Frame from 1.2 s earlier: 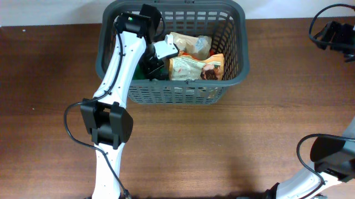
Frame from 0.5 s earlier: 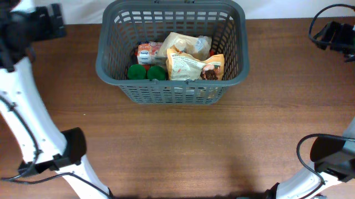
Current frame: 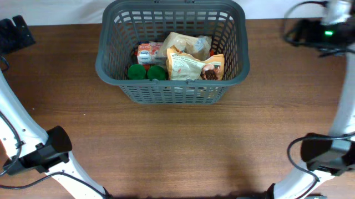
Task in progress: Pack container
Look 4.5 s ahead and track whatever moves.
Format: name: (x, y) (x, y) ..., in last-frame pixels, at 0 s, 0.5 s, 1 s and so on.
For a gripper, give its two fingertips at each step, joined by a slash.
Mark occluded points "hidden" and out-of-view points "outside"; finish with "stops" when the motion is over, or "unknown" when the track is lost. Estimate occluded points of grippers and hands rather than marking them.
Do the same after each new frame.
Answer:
robot's left gripper: outside/(32, 35) outside/(32, 35) outside/(32, 35) outside/(32, 35) outside/(33, 35) (45, 80)/(87, 77) (90, 120)/(122, 122) (103, 127)/(132, 130) stops
robot's right gripper: (282, 36)/(310, 42) (324, 13)/outside (281, 116)/(317, 118) (264, 124)/(294, 126) stops

